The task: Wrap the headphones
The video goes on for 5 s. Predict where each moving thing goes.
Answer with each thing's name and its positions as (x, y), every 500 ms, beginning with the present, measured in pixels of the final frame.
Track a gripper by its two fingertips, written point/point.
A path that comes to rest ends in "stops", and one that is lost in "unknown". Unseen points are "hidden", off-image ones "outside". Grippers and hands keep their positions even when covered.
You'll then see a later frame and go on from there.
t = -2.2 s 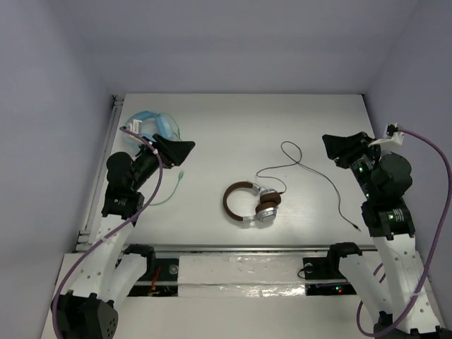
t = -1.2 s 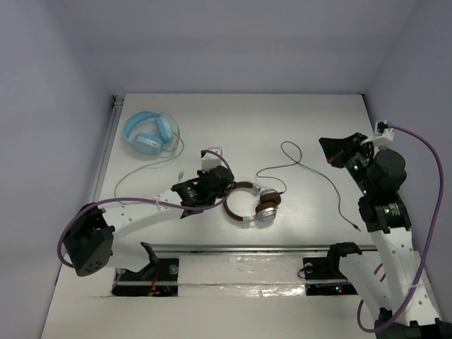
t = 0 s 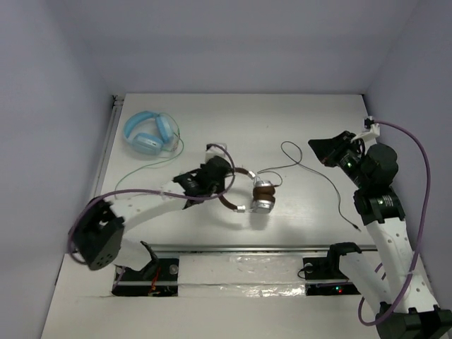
brown and silver headphones: (249, 191) (232, 144) (234, 144) (236, 140) (238, 134) (240, 123) (239, 104) (223, 99) (209, 110) (209, 129) (228, 169)
robot's left gripper: (219, 182)/(221, 182) (200, 138)/(202, 138) (201, 128)/(203, 128) (203, 123)/(205, 124) (205, 116)/(207, 117) (206, 105)/(208, 105) (206, 99)/(208, 99) (190, 103)/(191, 102) (161, 110)/(164, 109) (171, 128)/(174, 127) (196, 158)/(199, 159)
robot's right gripper: (309, 140)/(309, 140) (274, 136)/(284, 134) (251, 170)/(255, 159) (255, 172)/(257, 164) (247, 174)/(251, 165) (245, 173)/(247, 171) (238, 181)/(239, 180) (236, 196)/(236, 196) (235, 208)/(235, 208) (242, 189)/(242, 189) (250, 172)/(250, 172)

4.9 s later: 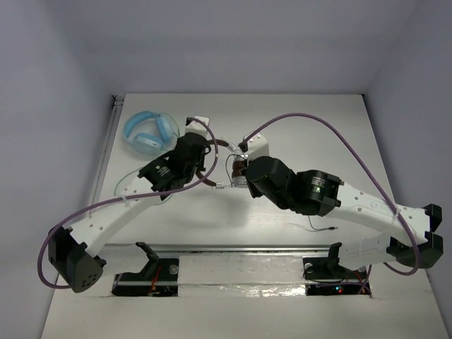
brown and silver headphones: (227, 166) (231, 186) (229, 181) (234, 177) (235, 151) (231, 114) (220, 105) (198, 117) (222, 163) (235, 201) (247, 207)
robot's left gripper: (196, 155)/(198, 155) (203, 168)/(205, 169) (203, 162)/(205, 163) (212, 156)/(213, 157) (208, 126)/(210, 127) (196, 102)/(198, 102) (186, 98)/(188, 97) (166, 126)/(168, 124) (186, 163)/(188, 163) (202, 191)/(204, 191) (220, 194)/(222, 194)
robot's right gripper: (248, 174)/(248, 174) (263, 159)/(263, 159) (268, 156)/(268, 156) (257, 161)/(258, 160) (242, 178)/(245, 176) (249, 198)/(251, 197) (249, 213)/(249, 213) (236, 227)/(236, 227) (236, 205)/(236, 205) (250, 175)/(250, 175) (241, 175)/(241, 175)

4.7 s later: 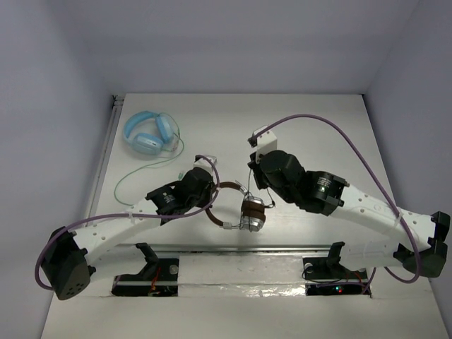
brown and silver headphones: (239, 208) (252, 206) (259, 208) (257, 215) (258, 219) (257, 221) (249, 208) (252, 187) (256, 173) (259, 169) (258, 159)
robot's left gripper: (209, 195)/(211, 196) (228, 188)/(230, 189) (236, 188)/(238, 188) (233, 198)/(234, 199) (234, 204)/(235, 205) (237, 198)/(239, 199) (227, 184)/(228, 185) (226, 158)/(228, 159) (227, 148)/(228, 148) (231, 148)/(232, 148) (230, 142)/(232, 143)
robot's right gripper: (252, 166)/(252, 166) (233, 179)/(233, 179) (240, 172)/(240, 172) (255, 156)/(255, 156) (257, 149)/(257, 149) (269, 158)/(269, 158) (268, 171)/(268, 171) (253, 183)/(253, 183) (249, 188)/(249, 188) (247, 189)/(250, 187) (251, 195)/(251, 195)

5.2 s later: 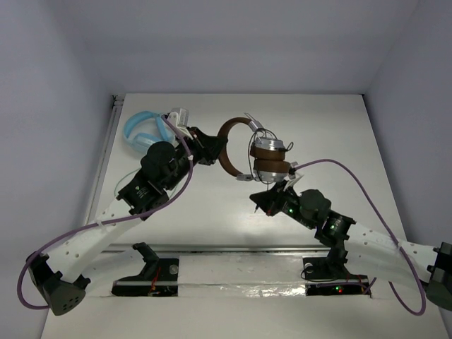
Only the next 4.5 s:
brown and silver headphones: (258, 153) (246, 138) (242, 143) (244, 161) (248, 173) (250, 178) (251, 179) (253, 177) (256, 171) (259, 166)
robot's left gripper: (224, 137)/(226, 137) (209, 132)/(211, 132) (205, 143)/(207, 142) (213, 164)/(215, 163) (219, 173)/(221, 173) (220, 175)/(222, 175) (221, 177)/(223, 176) (221, 177)/(223, 177) (233, 166)/(235, 166) (231, 163)/(233, 163)
robot's right gripper: (250, 195)/(250, 195) (244, 200)/(244, 200) (235, 194)/(235, 194) (230, 177)/(230, 177) (236, 173)/(236, 173) (228, 176)/(233, 178) (225, 173)/(235, 176) (240, 163)/(243, 164) (294, 158)/(294, 158) (298, 170)/(298, 170)

